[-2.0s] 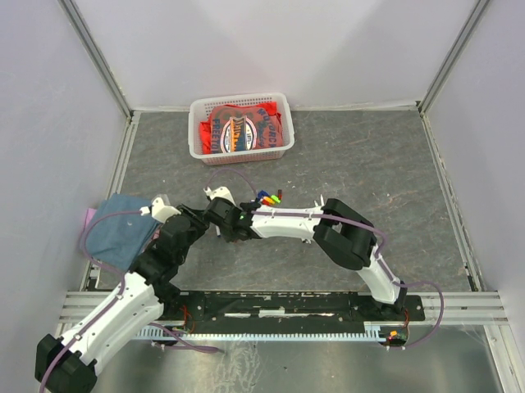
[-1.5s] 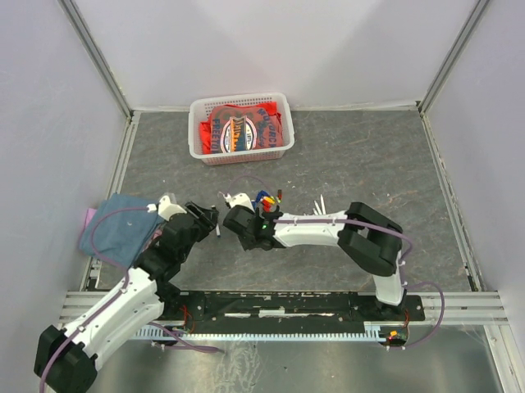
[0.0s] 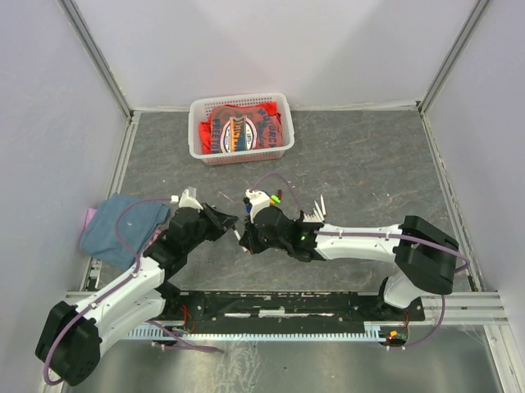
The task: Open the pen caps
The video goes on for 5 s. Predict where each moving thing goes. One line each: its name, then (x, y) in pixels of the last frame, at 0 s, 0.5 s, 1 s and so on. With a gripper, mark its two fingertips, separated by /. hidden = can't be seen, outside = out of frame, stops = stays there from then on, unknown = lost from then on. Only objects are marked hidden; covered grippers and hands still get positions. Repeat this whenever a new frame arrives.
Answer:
white pen with reddish end: (240, 240) (243, 239) (246, 238) (251, 234) hidden hidden hidden hidden (295, 235) stops
black pen cap: (234, 227) (237, 226) (238, 223) (239, 211) (241, 210) hidden hidden hidden hidden hidden hidden
robot's left gripper: (235, 219)/(236, 218) (240, 217)/(240, 216) (240, 218)/(240, 217) (238, 206)/(239, 205) (240, 206)/(241, 205) (240, 208)/(243, 207) (237, 210)/(244, 206) (212, 199)/(220, 194) (189, 207)/(196, 200) (185, 211)/(192, 203) (183, 213)/(190, 205)
robot's right gripper: (241, 241)/(241, 241) (239, 239)/(241, 238) (243, 237)/(243, 237) (259, 240)/(259, 240) (281, 234)/(281, 234) (293, 232)/(295, 231) (292, 231)/(297, 229) (251, 219)/(257, 216) (219, 224)/(226, 220) (215, 228)/(222, 225) (220, 227)/(221, 226)

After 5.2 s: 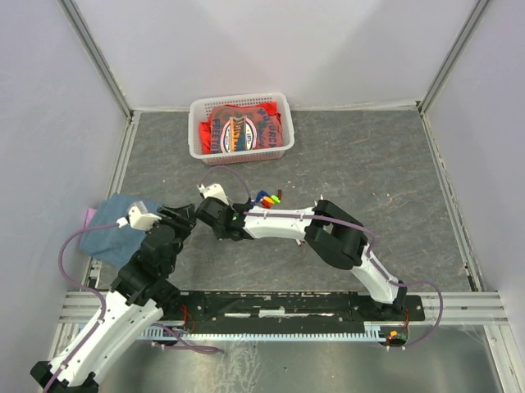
white pen with dark end: hidden hidden (247, 234) (245, 238) (244, 239) (245, 239) (248, 240) (251, 238) (255, 234) (261, 233) (265, 232)
black pen cap: hidden hidden (240, 224) (238, 227) (237, 228) (238, 227) (241, 227) (245, 225) (249, 221) (255, 221) (259, 221)
robot's left gripper: (183, 214)/(191, 205) (199, 219)/(210, 207) (226, 224)/(238, 214) (234, 223)/(242, 216) (237, 220)/(241, 217) (240, 219)/(240, 218) (245, 217)/(246, 217) (248, 218)/(249, 217) (250, 209)/(250, 209) (255, 212)/(256, 211) (261, 209)/(261, 209)
robot's right gripper: (223, 228)/(223, 228) (249, 240)/(249, 240) (251, 240)/(251, 240) (247, 240)/(247, 240) (247, 242)/(247, 242) (247, 241)/(247, 241) (244, 238)/(247, 236) (247, 233)/(247, 233) (253, 224)/(253, 224) (257, 227)/(257, 227) (261, 225)/(261, 225)

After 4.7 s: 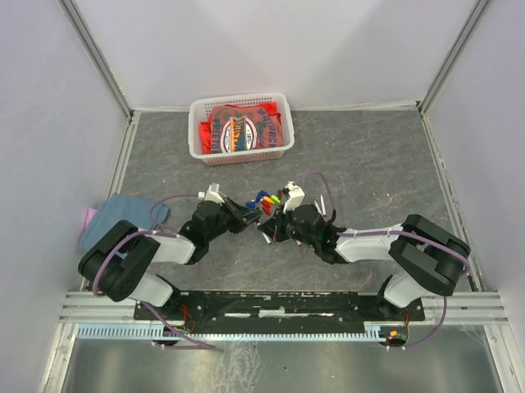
white pen with dark end: (265, 234) (266, 231) (258, 227) (256, 226) (252, 217) (250, 212) (251, 215) (254, 220) (256, 224) stops
black pen cap: (258, 222) (260, 220) (253, 218) (250, 218) (244, 207) (241, 202) (243, 204) (247, 210) (250, 213) (252, 214) (251, 208)
robot's left gripper: (259, 212)/(259, 211) (260, 208)/(261, 208) (251, 207)/(252, 206) (250, 210)/(250, 209) (251, 206)/(252, 205) (241, 189)/(241, 188) (245, 194)/(245, 194) (251, 200)/(251, 200) (255, 203)/(256, 203) (258, 203)/(258, 203) (255, 199)/(256, 199)
robot's right gripper: (260, 228)/(260, 228) (261, 225)/(261, 225) (258, 221)/(258, 221) (257, 224)/(257, 224) (259, 226)/(259, 226) (273, 247)/(276, 245) (268, 239)/(282, 233) (257, 234)/(270, 227) (252, 231)/(260, 227) (252, 225)/(252, 225) (254, 221)/(254, 221)

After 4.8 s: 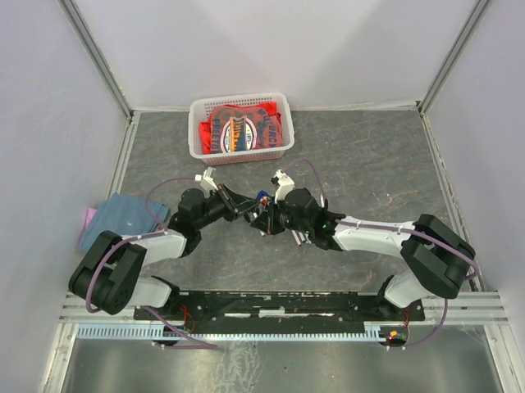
white pen with dark end: (258, 224) (262, 227) (275, 238) hidden hidden hidden (288, 237) stops
black pen cap: (253, 212) (249, 200) (245, 206) (244, 210) (243, 214) stops
robot's left gripper: (258, 202)/(259, 202) (250, 192)/(251, 191) (246, 201)/(247, 201) (238, 215)/(239, 215) (237, 217)/(243, 213) (215, 200)/(228, 193) (173, 189)/(200, 181) (157, 193)/(182, 186) (163, 189)/(186, 184) (166, 187)/(191, 184) (168, 187)/(193, 184)
robot's right gripper: (253, 224)/(253, 224) (263, 230)/(263, 230) (274, 234)/(274, 234) (284, 236)/(285, 235) (284, 235)/(290, 233) (284, 226)/(295, 221) (338, 179)/(366, 178) (370, 183)/(397, 186) (373, 188)/(398, 194) (361, 189)/(387, 192) (357, 191)/(384, 191)

